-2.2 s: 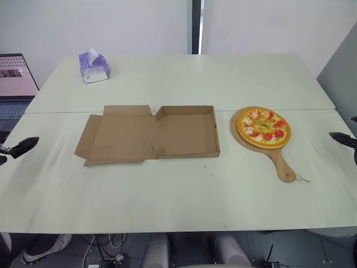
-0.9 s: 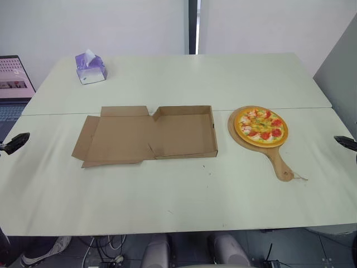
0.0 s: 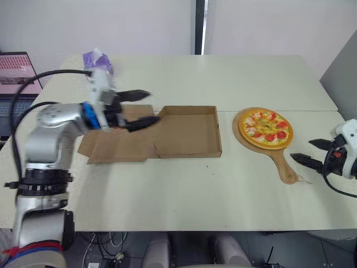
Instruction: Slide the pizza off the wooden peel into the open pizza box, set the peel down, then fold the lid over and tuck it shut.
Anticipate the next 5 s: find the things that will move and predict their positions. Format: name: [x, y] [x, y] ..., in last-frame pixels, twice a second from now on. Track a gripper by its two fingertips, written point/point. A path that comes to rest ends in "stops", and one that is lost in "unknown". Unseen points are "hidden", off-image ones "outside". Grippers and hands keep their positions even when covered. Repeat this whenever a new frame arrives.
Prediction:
round toy pizza: [264, 128] [264, 128] [264, 125] [264, 122] [262, 108] [232, 88] [205, 90] [198, 109] [194, 135] [192, 139] [192, 139]
wooden pizza peel: [262, 136] [262, 136] [262, 134] [262, 131] [260, 118] [231, 94] [204, 93] [201, 94] [204, 83] [213, 54] [243, 83]
left gripper: [151, 94]/[161, 118] [200, 115]/[202, 150] [215, 120]/[215, 158] [209, 115]/[211, 151] [195, 104]/[201, 138] [158, 98]/[170, 125] [134, 104]/[148, 128] [127, 106]/[142, 130] [126, 105]/[142, 129] [127, 103]/[143, 127] [177, 95]/[189, 126]
right gripper: [290, 155]/[308, 142] [275, 161]/[295, 152] [271, 161]/[287, 153] [272, 155]/[284, 149] [274, 141]/[281, 135] [254, 117]/[261, 109] [232, 114]/[238, 104] [228, 114]/[234, 103] [230, 105]/[236, 94] [237, 82]/[244, 70] [262, 111]/[271, 102]

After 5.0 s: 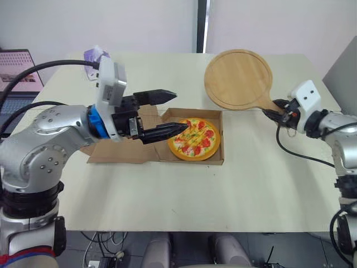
wooden pizza peel: [243, 83] [257, 104] [270, 124] [278, 136] stops
cardboard pizza box: [152, 136] [152, 136] [152, 136] [153, 136] [153, 136] [154, 135] [155, 135] [155, 135] [155, 134] [153, 130] [150, 121]
left gripper: [177, 95]/[189, 126] [182, 98]/[193, 128] [186, 101]/[197, 130] [176, 110]/[185, 136] [143, 129]/[149, 147] [109, 148]/[113, 158] [91, 159]/[92, 163] [94, 157]/[95, 161] [97, 156]/[98, 159] [98, 148]/[99, 152] [96, 132]/[97, 135]
right gripper: [262, 111]/[271, 102] [272, 118]/[286, 111] [282, 126]/[302, 121] [274, 130]/[295, 122] [238, 128]/[253, 112] [202, 125]/[211, 101] [181, 124]/[187, 95] [181, 124]/[187, 94] [181, 123]/[188, 94] [189, 121]/[196, 97] [211, 113]/[213, 105]

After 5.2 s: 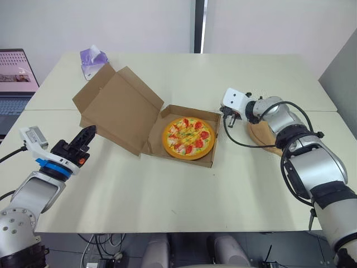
round toy pizza: [189, 138] [182, 140] [171, 140] [173, 138] [172, 138] [168, 138] [164, 139] stops
cardboard pizza box: [148, 118] [147, 116] [158, 113] [161, 112] [164, 113] [166, 114] [168, 114] [168, 112] [167, 110] [166, 110] [163, 104]
left gripper: [95, 126]/[96, 129] [103, 117]/[103, 120] [119, 98]/[119, 102] [122, 97]/[122, 100] [127, 92]/[127, 95] [133, 88]/[133, 90] [138, 84]/[138, 86] [137, 80]/[136, 82] [136, 77]/[135, 80] [135, 79]/[134, 82] [128, 73]/[127, 76]
right gripper: [220, 111]/[220, 108] [216, 118]/[217, 116] [212, 137]/[213, 135] [214, 138]/[214, 136] [213, 142]/[213, 139] [207, 146]/[208, 143] [201, 144]/[204, 141] [203, 115]/[214, 105] [202, 96]/[215, 88] [204, 89]/[211, 85] [199, 74]/[204, 72]

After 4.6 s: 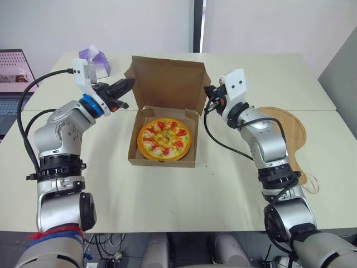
cardboard pizza box: [166, 111] [162, 103] [161, 103] [160, 104] [157, 111] [155, 121] [154, 128] [153, 131] [153, 134] [153, 138] [154, 138]
left gripper: [134, 79]/[134, 82] [126, 71]/[126, 74] [124, 71]/[124, 74] [122, 70]/[122, 73] [120, 82]/[119, 85] [117, 96]/[117, 99] [113, 106]/[113, 108] [112, 109]/[113, 112] [111, 114]/[113, 117] [111, 123]/[113, 126] [113, 125]/[115, 128]
right gripper: [204, 88]/[210, 85] [198, 71]/[203, 69] [196, 75]/[200, 73] [194, 78]/[197, 76] [190, 86]/[194, 84] [187, 98]/[190, 96] [185, 108]/[188, 105] [182, 117]/[191, 108] [183, 112]/[194, 101] [193, 84]/[194, 82] [185, 101]/[185, 100]

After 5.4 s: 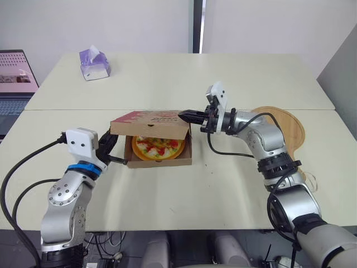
left gripper: [114, 127]/[117, 130] [105, 135]/[118, 142] [88, 139]/[94, 141] [110, 113]/[112, 114] [121, 127]/[122, 129] [128, 135]/[129, 137] [130, 136]/[131, 138] [132, 136]/[132, 138] stops
right gripper: [178, 116]/[178, 114] [176, 118]/[176, 117] [173, 120]/[173, 118] [175, 127]/[176, 125] [175, 130]/[175, 129] [184, 129]/[184, 127] [190, 133]/[190, 131] [190, 143]/[190, 141] [188, 153]/[189, 132] [183, 158]/[184, 131] [178, 155]/[181, 129]

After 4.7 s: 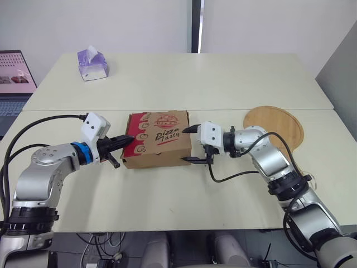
left gripper: [134, 137]/[134, 138] [133, 134]/[134, 136] [133, 132]/[134, 134] [133, 134]/[134, 136] [134, 136]/[134, 137] [134, 136]/[134, 138] [133, 136]/[134, 138] [132, 138]/[132, 140] [128, 143]/[129, 145] [124, 148]/[125, 150] [122, 151]/[123, 153]
right gripper: [180, 159]/[182, 132] [176, 153]/[180, 127] [175, 148]/[180, 123] [184, 143]/[188, 124] [192, 138]/[196, 124] [195, 142]/[196, 137] [191, 142]/[192, 140] [194, 136]/[194, 134] [188, 139]/[189, 138] [183, 143]/[184, 142] [180, 146]/[181, 144]

